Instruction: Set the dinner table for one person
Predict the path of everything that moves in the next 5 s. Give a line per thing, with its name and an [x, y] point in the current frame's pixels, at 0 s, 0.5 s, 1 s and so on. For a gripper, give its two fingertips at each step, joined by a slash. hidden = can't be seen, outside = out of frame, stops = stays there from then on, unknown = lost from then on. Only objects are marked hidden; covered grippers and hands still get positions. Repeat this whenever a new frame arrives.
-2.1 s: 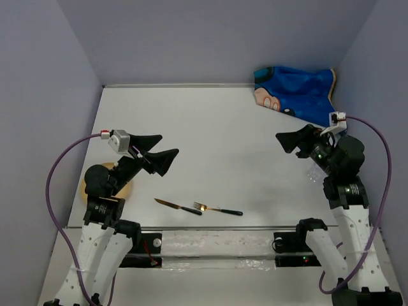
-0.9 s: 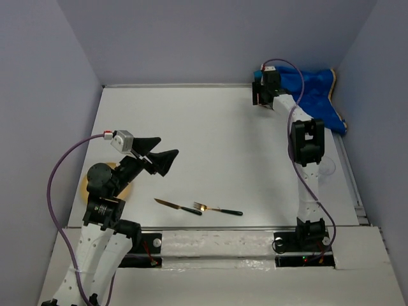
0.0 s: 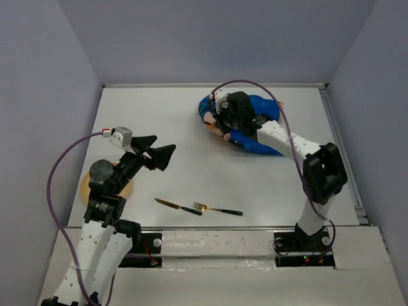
blue Mickey placemat: [245, 124] [219, 148] [214, 156] [213, 157] [213, 157] [212, 155] [213, 147] [220, 138] [220, 142] stops
robot's left gripper: [157, 136]/[174, 144] [157, 143]/[172, 142] [165, 164]/[181, 158] [163, 163]/[180, 156] [156, 163]/[172, 155] [166, 156]/[169, 155] [163, 147]/[163, 147] [160, 143]/[160, 143] [161, 149]/[161, 149] [164, 149]/[164, 149] [156, 156]/[169, 151]
robot's right gripper: [219, 124]/[219, 124] [236, 153]/[250, 148] [251, 157]/[266, 158] [260, 164]/[273, 169] [264, 157]/[265, 158] [259, 156]/[265, 159] [261, 120]/[261, 120] [259, 91]/[259, 91] [249, 131]/[263, 133] [269, 164]/[280, 169] [272, 167]/[272, 167]

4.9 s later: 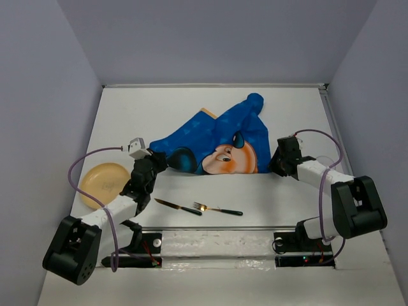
robot's left gripper: [163, 152]/[163, 152] [152, 158]/[170, 151] [142, 173]/[157, 162] [146, 177]/[156, 170] [149, 166]/[153, 164] [149, 164]/[149, 164] [150, 157]/[150, 157] [150, 153]/[150, 153] [153, 153]/[153, 153] [134, 114]/[134, 114] [123, 88]/[123, 88]
robot's right gripper: [269, 167]/[272, 169] [279, 158]/[281, 159] [274, 150]/[283, 155] [267, 154]/[276, 158] [264, 152]/[271, 155] [261, 155]/[269, 158] [266, 161]/[276, 166] [274, 172]/[280, 177] [277, 171]/[277, 171] [297, 127]/[297, 127] [315, 80]/[315, 80]

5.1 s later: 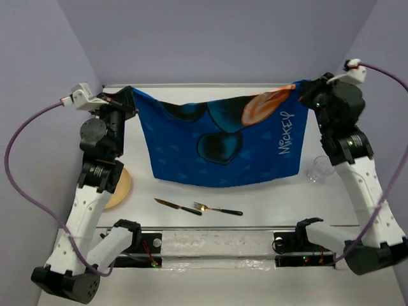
blue Mickey placemat: [221, 137] [217, 131] [216, 127] [215, 134] [215, 136] [217, 142] stops
robot's left gripper: [129, 86]/[129, 86] [124, 58]/[124, 58] [139, 114]/[139, 114] [147, 153]/[147, 153] [146, 162]/[146, 162] [145, 165]/[145, 165] [138, 165]/[150, 154] [116, 119]/[135, 114] [122, 114]/[145, 115] [120, 112]/[140, 116] [111, 125]/[131, 129]
robot's right gripper: [304, 81]/[304, 81] [301, 54]/[301, 54] [282, 118]/[282, 118] [272, 158]/[272, 158] [281, 160]/[281, 160] [282, 170]/[282, 170] [278, 159]/[284, 163] [208, 155]/[214, 155] [141, 172]/[149, 170] [122, 181]/[133, 178] [125, 184]/[126, 184]

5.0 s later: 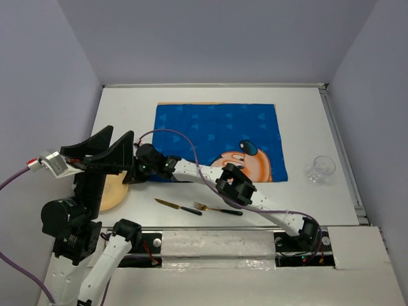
yellow plate: [103, 187] [111, 178] [184, 137] [209, 135] [217, 137] [219, 141] stops
clear drinking glass: [321, 170] [321, 170] hidden hidden hidden hidden [321, 170] [321, 170] [308, 154] [273, 112] [264, 106]
robot's left gripper: [111, 124]/[131, 129] [102, 126]/[121, 126] [136, 106]/[141, 101] [142, 104]/[145, 102] [131, 130]/[145, 126] [134, 140]/[153, 136] [136, 142]/[158, 145] [137, 145]/[159, 151] [137, 145]/[159, 151] [139, 144]/[161, 149] [140, 143]/[163, 147]
robot's right gripper: [124, 184]/[126, 184] [130, 177]/[130, 177] [203, 133]/[203, 133] [232, 141]/[232, 141] [237, 143]/[237, 143] [234, 142]/[246, 147] [302, 135]/[313, 143] [314, 157]/[323, 165] [313, 157]/[313, 157] [268, 106]/[268, 106] [259, 101]/[261, 101]

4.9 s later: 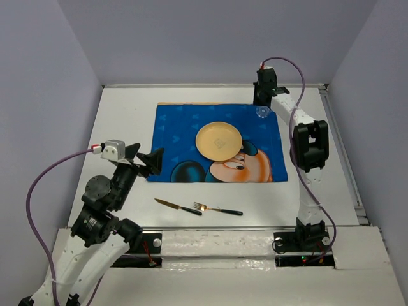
gold fork with dark handle: [218, 210] [218, 210] [218, 210] [218, 210] [218, 209] [219, 206] [193, 161] [184, 140] [182, 145] stops
robot's left gripper: [140, 143]/[162, 147] [137, 142]/[160, 145] [132, 141]/[155, 141] [128, 140]/[152, 139] [131, 140]/[154, 139] [131, 140]/[155, 140] [129, 140]/[153, 139] [124, 142]/[147, 139] stops
robot's right gripper: [260, 102]/[260, 102] [256, 102]/[267, 103] [215, 175]/[225, 167] [218, 210]/[227, 201] [221, 210]/[224, 207] [221, 209]/[222, 208] [195, 162]/[196, 161] [184, 140]/[186, 140] [182, 145]/[183, 145] [180, 146]/[186, 146] [181, 145]/[188, 145]

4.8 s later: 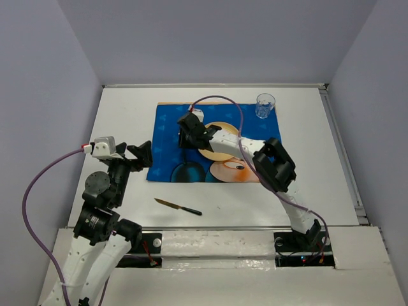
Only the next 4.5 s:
gold knife with dark handle: [178, 207] [178, 207] [177, 206] [189, 175] [227, 137] [255, 135] [254, 140] stops
robot's left gripper: [126, 142]/[149, 141] [125, 142]/[149, 140] [123, 142]/[147, 138] [119, 142]/[143, 138] [119, 142]/[142, 138] [120, 142]/[144, 138] [122, 142]/[145, 138] [123, 141]/[146, 138] [126, 141]/[149, 138] [120, 131]/[144, 132]
robot's right gripper: [180, 144]/[186, 144] [181, 192]/[187, 187] [188, 209]/[189, 207] [189, 206]/[189, 206] [245, 132]/[245, 132] [257, 142]/[257, 142] [256, 147]/[256, 147] [252, 148]/[261, 149] [252, 123]/[271, 124] [284, 128]/[304, 125]

